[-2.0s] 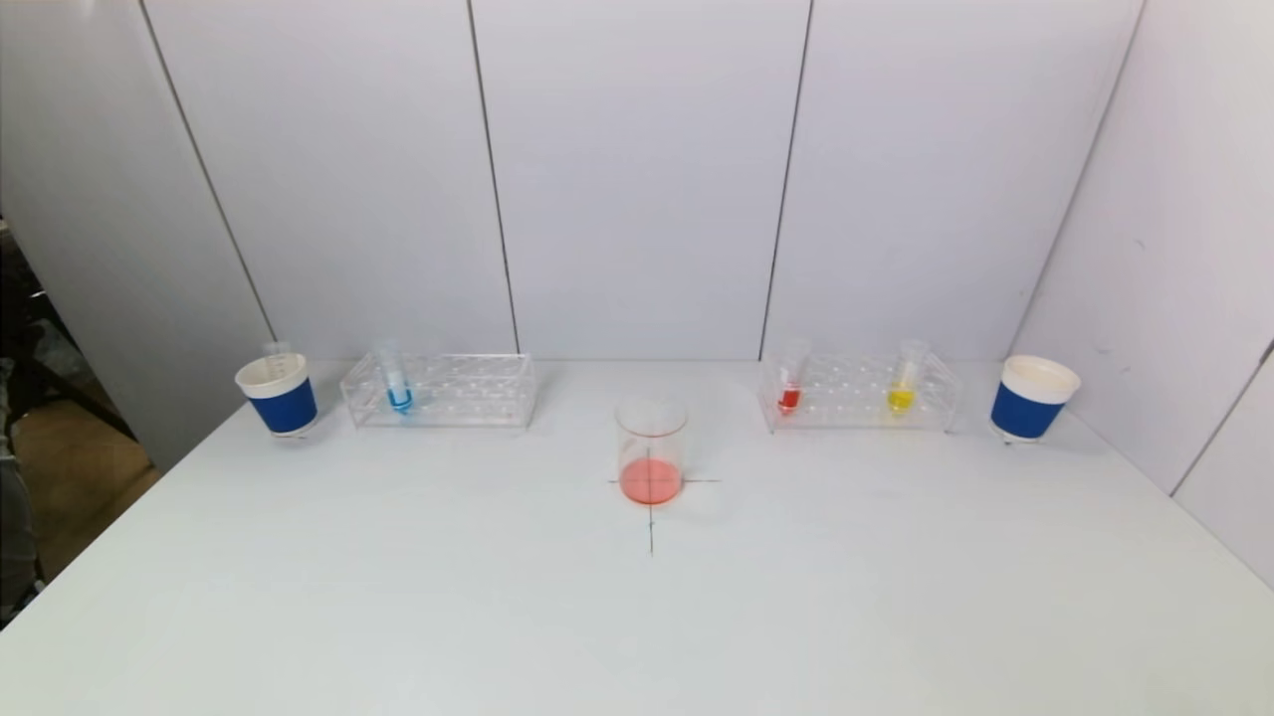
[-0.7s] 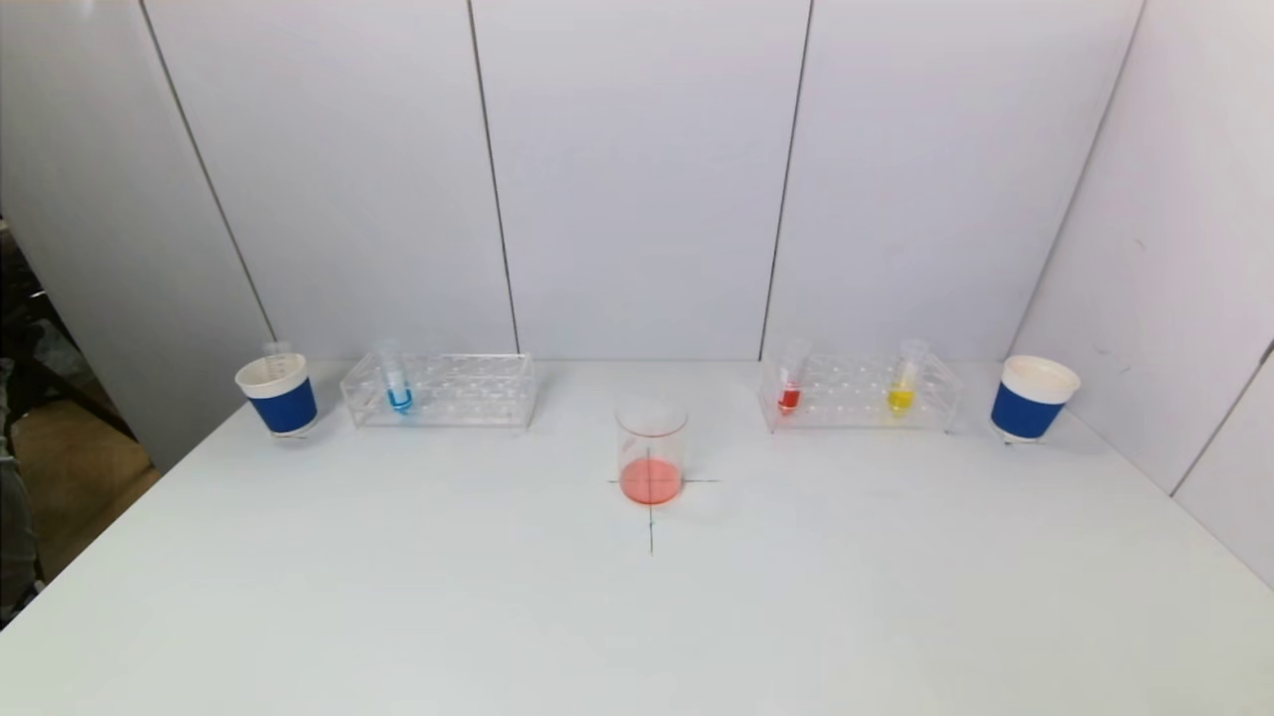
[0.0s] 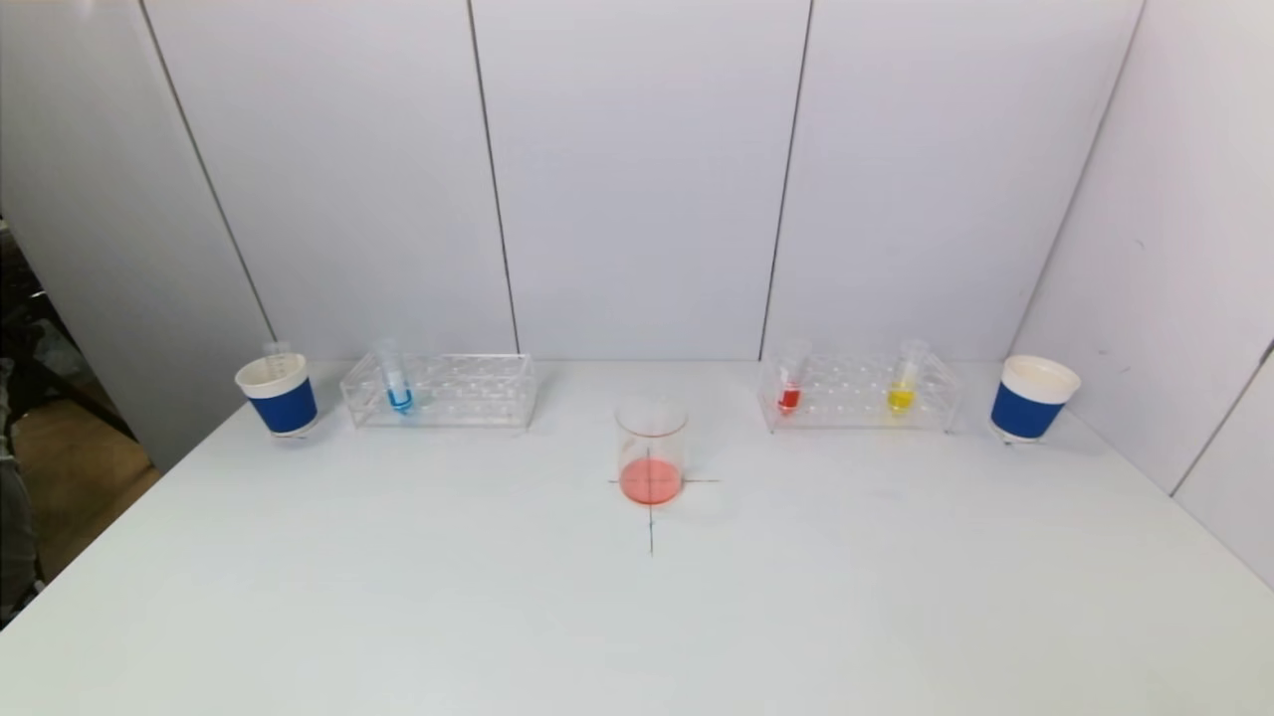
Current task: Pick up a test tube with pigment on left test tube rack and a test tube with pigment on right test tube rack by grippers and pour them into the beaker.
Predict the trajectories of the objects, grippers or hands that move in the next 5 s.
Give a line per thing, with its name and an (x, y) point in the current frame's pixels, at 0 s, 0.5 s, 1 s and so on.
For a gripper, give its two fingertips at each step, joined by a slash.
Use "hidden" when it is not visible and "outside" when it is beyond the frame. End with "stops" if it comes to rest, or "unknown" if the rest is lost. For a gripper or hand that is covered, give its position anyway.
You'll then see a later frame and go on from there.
robot's right gripper: outside outside outside outside (1145, 285)/outside (1003, 311)/(1110, 314) (947, 343)/(1040, 346) (914, 362)/(998, 363) (896, 363)/(977, 364) (889, 359)/(967, 360) (881, 352)/(958, 354)

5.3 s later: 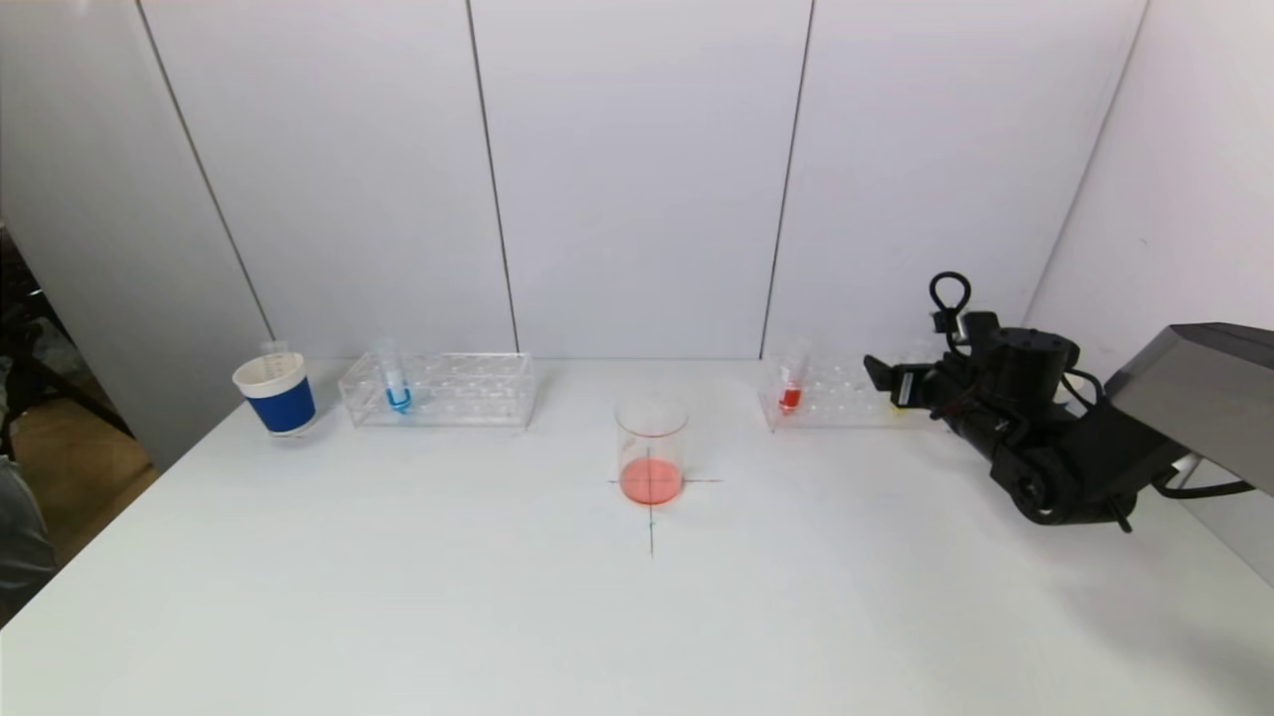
test tube with yellow pigment: (908, 378) (908, 378) (908, 378) (908, 378) (908, 378) (908, 378) (917, 356) (933, 314) (964, 244) (999, 164) (922, 154)
robot's right gripper: (877, 351)/(952, 352) (870, 351)/(944, 353) (870, 352)/(943, 354) (871, 350)/(945, 352) (881, 351)/(934, 352) (897, 352)/(918, 352) (897, 351)/(918, 352) (909, 318)/(931, 318) (946, 218)/(971, 217) (979, 122)/(1007, 121) (899, 123)/(922, 116)

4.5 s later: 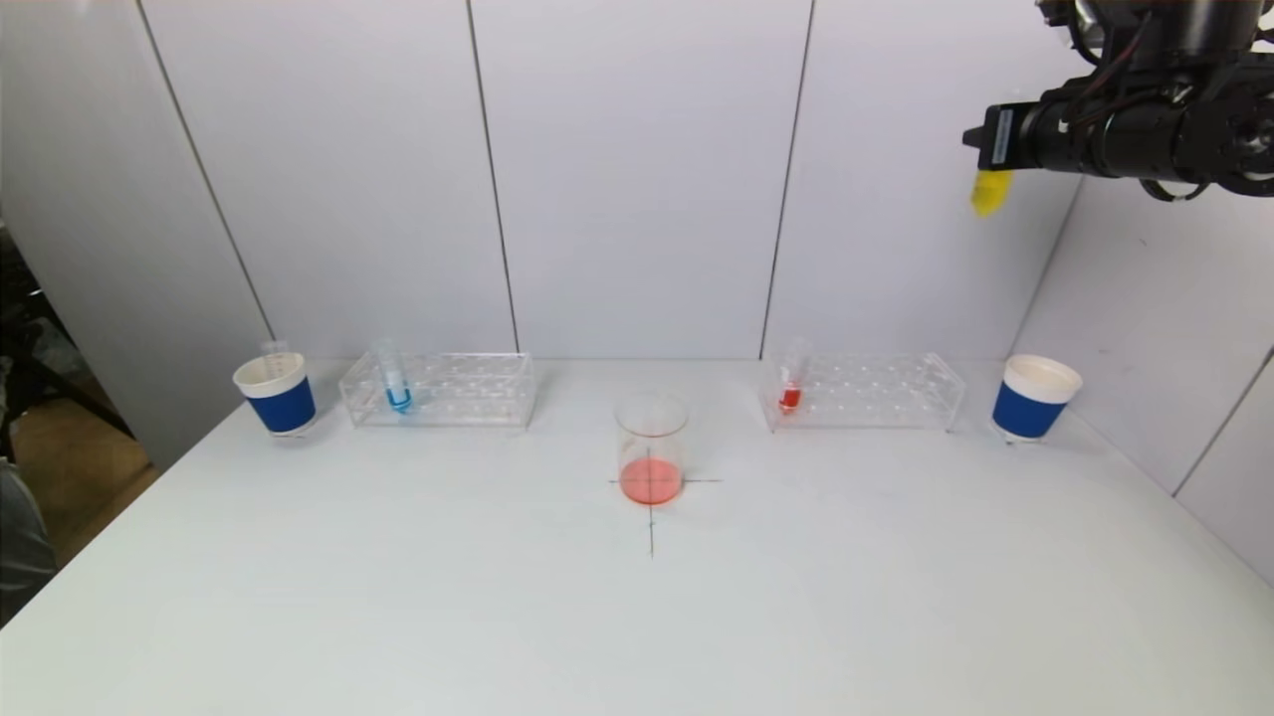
test tube with yellow pigment: (1001, 159) (917, 154) (816, 182) (749, 233) (720, 280) (703, 299) (688, 313) (672, 327) (672, 334) (667, 344) (667, 346)
robot's right gripper: (975, 126)/(1003, 125) (892, 124)/(915, 116) (789, 161)/(808, 145) (718, 221)/(730, 202) (690, 277)/(697, 255) (665, 318)/(671, 295) (654, 319)/(660, 295) (652, 322)/(657, 298) (649, 329)/(654, 305) (645, 342)/(649, 319) (644, 342)/(647, 320)

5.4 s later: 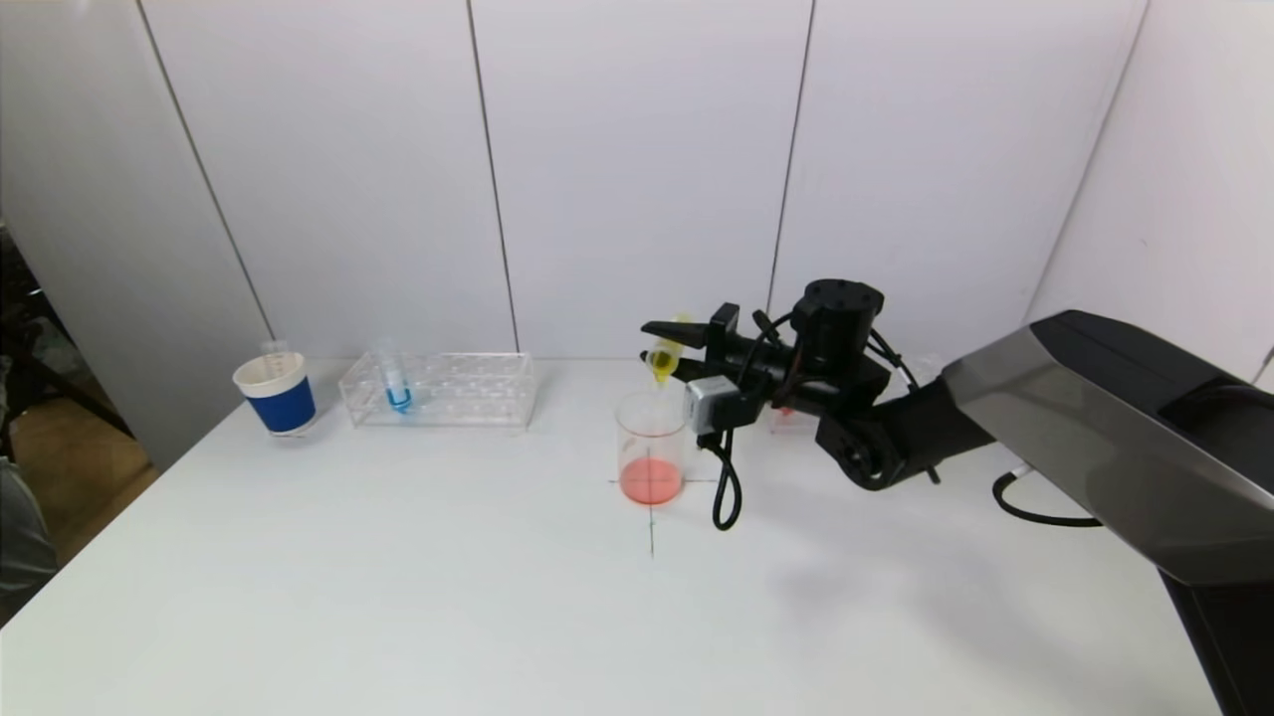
test tube with yellow pigment: (669, 346) (671, 346) (667, 342) (665, 333) (667, 324) (668, 321) (669, 315) (679, 288) (697, 260) (773, 230) (852, 202)
robot's right gripper: (646, 341)/(648, 319) (650, 342)/(651, 321) (649, 338)/(649, 318) (649, 329)/(648, 310) (650, 322)/(648, 304) (652, 316)/(649, 298) (648, 322)/(646, 304) (641, 314)/(644, 293) (675, 242)/(691, 223) (724, 212)/(746, 200) (833, 179)/(858, 174)

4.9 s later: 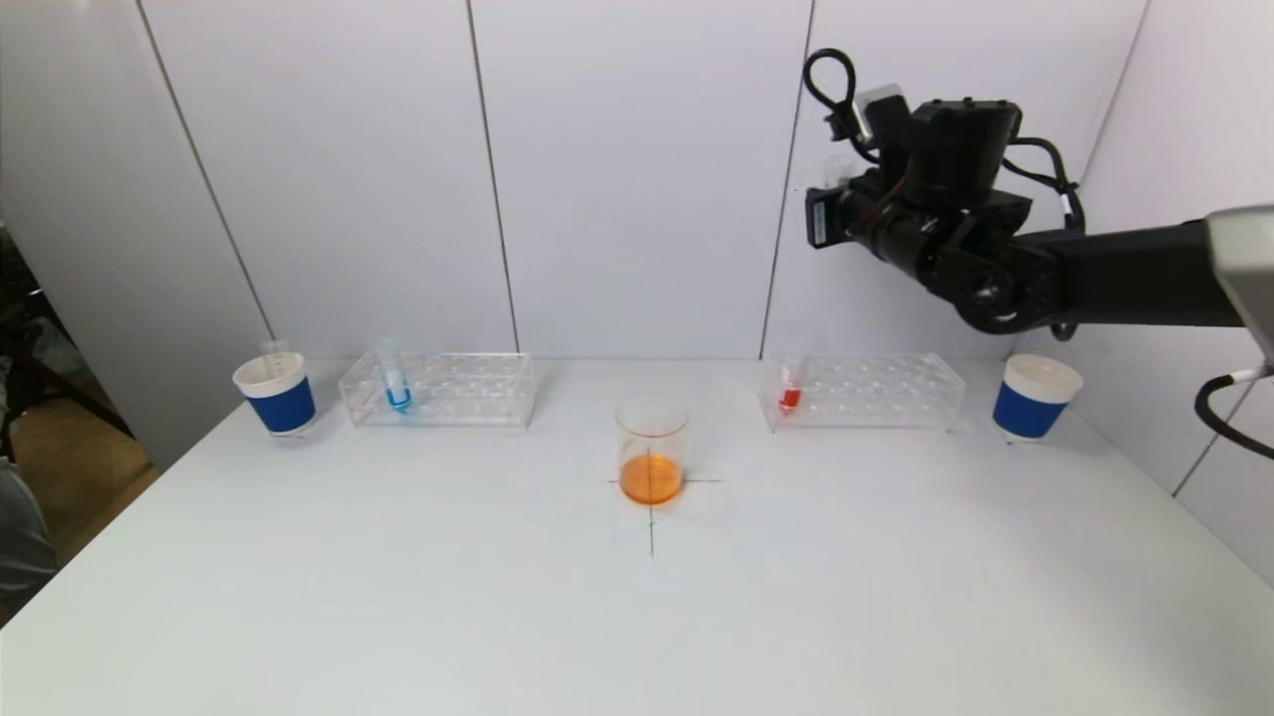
test tube with yellow pigment: (838, 203) (943, 197) (1030, 204) (1090, 232) (1087, 275) (1070, 310) (1053, 340) (1043, 365) (1038, 377) stops
robot's right gripper: (819, 180)/(844, 174) (929, 159)/(956, 158) (1020, 174)/(1049, 174) (1077, 202)/(1107, 204) (1080, 244)/(1108, 247) (1059, 280)/(1085, 283) (1044, 306)/(1069, 309) (1033, 334)/(1057, 337) (1031, 344)/(1055, 347) (1031, 342)/(1057, 346) (1010, 339)/(1079, 349)

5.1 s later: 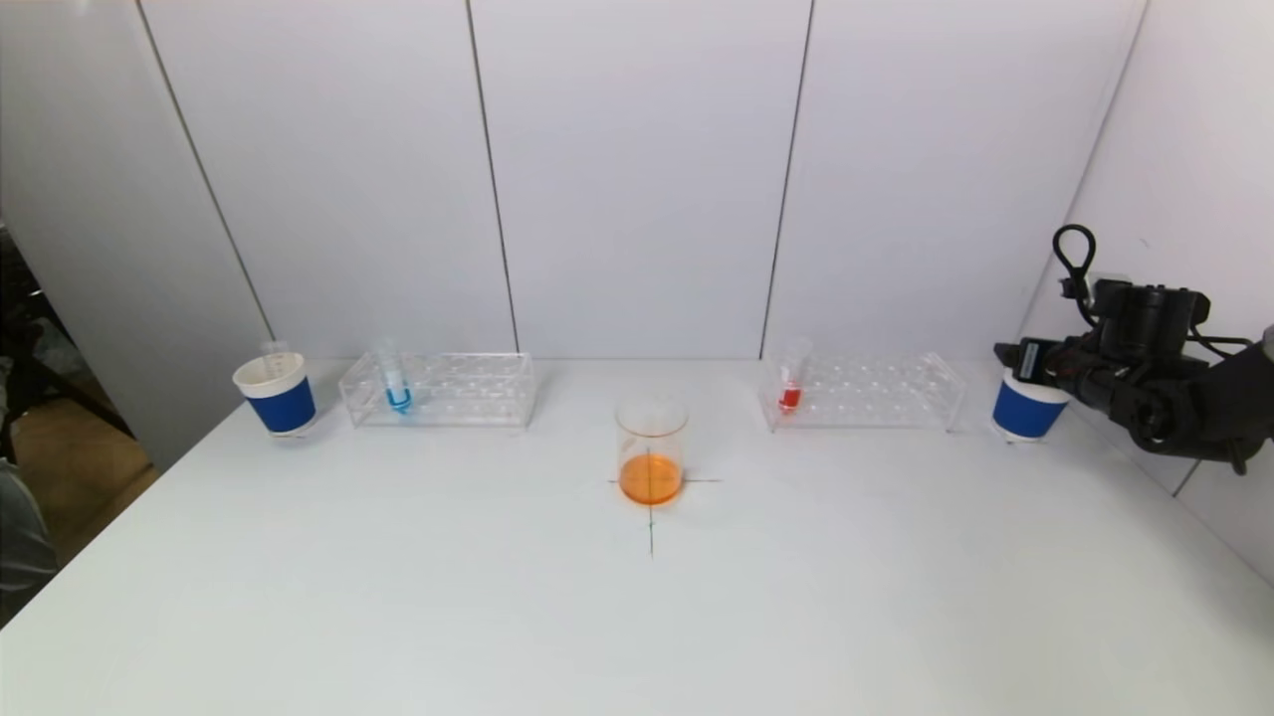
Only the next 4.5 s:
robot's right gripper: (1008, 338)/(1082, 349) (1008, 324)/(1102, 336) (1021, 317)/(1134, 325) (1101, 377)/(1240, 382) outside outside/(1246, 478) outside outside outside outside

